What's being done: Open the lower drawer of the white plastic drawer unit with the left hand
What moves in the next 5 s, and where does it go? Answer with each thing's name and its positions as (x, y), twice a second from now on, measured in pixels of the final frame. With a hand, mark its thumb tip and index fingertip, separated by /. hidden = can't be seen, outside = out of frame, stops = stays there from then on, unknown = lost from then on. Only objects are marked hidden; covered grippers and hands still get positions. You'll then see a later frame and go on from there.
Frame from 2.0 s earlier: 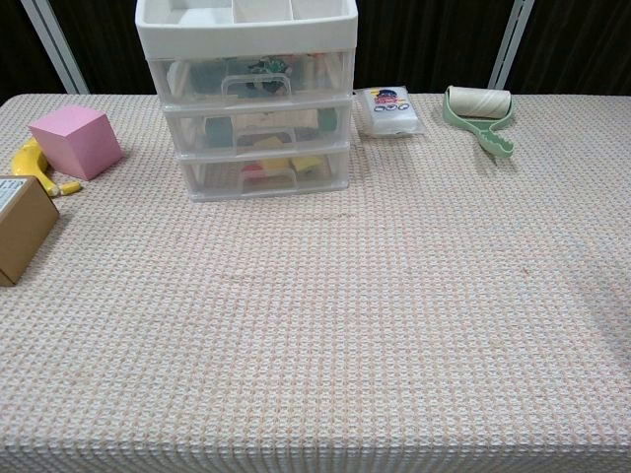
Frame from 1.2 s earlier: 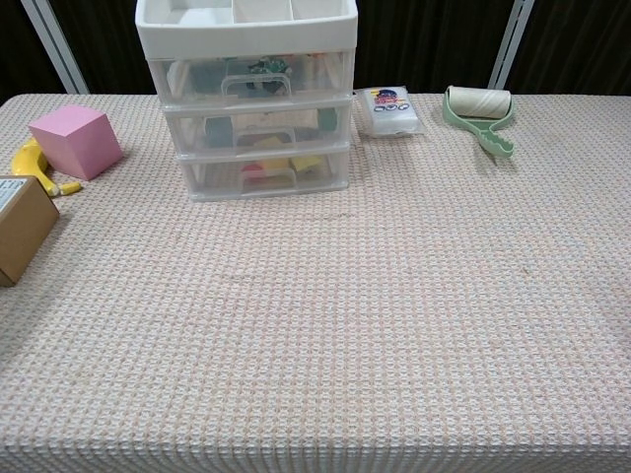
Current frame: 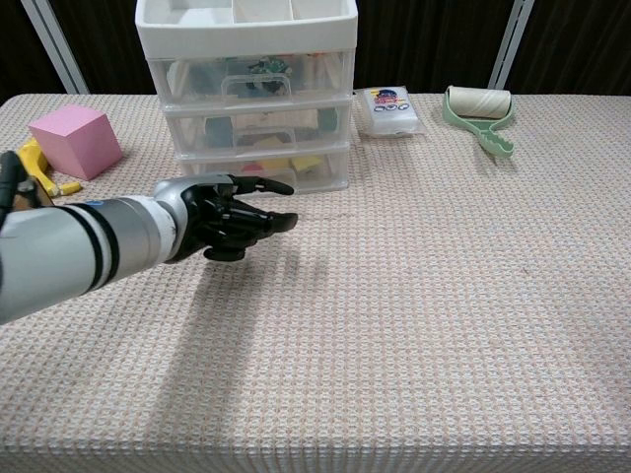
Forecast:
clear plastic drawer: (264, 158) (264, 158) (265, 156) (267, 156) (269, 158) (273, 169) (273, 169) (273, 169) (275, 172) (287, 192) (290, 213)
white plastic drawer unit: (253, 91) (253, 91) (254, 90) (256, 88) (257, 88) (260, 91) (260, 91) (260, 91) (261, 91) (266, 91) (272, 95)
yellow wrapped packet: (307, 162) (307, 162) (307, 160) (309, 160) (311, 162) (314, 171) (314, 171) (314, 171) (316, 174) (330, 192) (335, 211)
five-fingered robot hand: (296, 218)/(292, 191) (310, 188)/(297, 206) (302, 168)/(295, 190) (297, 172)/(293, 189) (297, 178)/(293, 192) (299, 199)/(298, 209) (314, 177)/(310, 199) (289, 185)/(299, 162) (287, 205)/(302, 174) (299, 223)/(319, 201) (295, 248)/(323, 221)

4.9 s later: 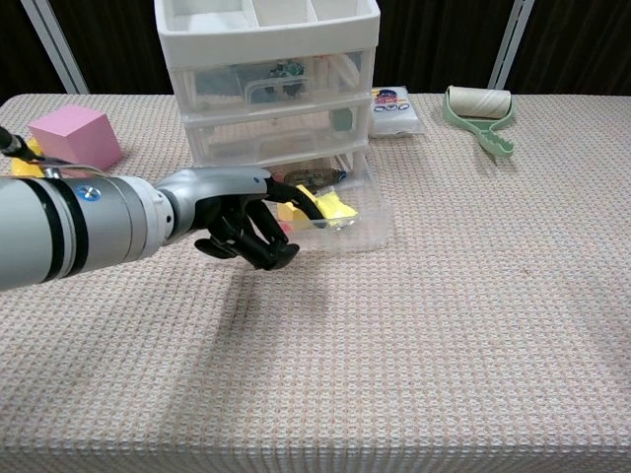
yellow wrapped packet: (335, 210) (336, 214) (336, 214) (336, 214) (336, 214) (336, 215) (335, 217) (335, 190) (359, 227) (367, 300) (360, 302)
five-fingered robot hand: (297, 247)/(323, 225) (290, 249)/(320, 207) (303, 211)/(328, 174) (314, 200)/(336, 166) (321, 222)/(348, 186) (317, 229)/(347, 199) (317, 228)/(341, 206) (323, 202)/(342, 179) (346, 239)/(372, 217) (335, 263)/(404, 205) (235, 169)/(290, 70)

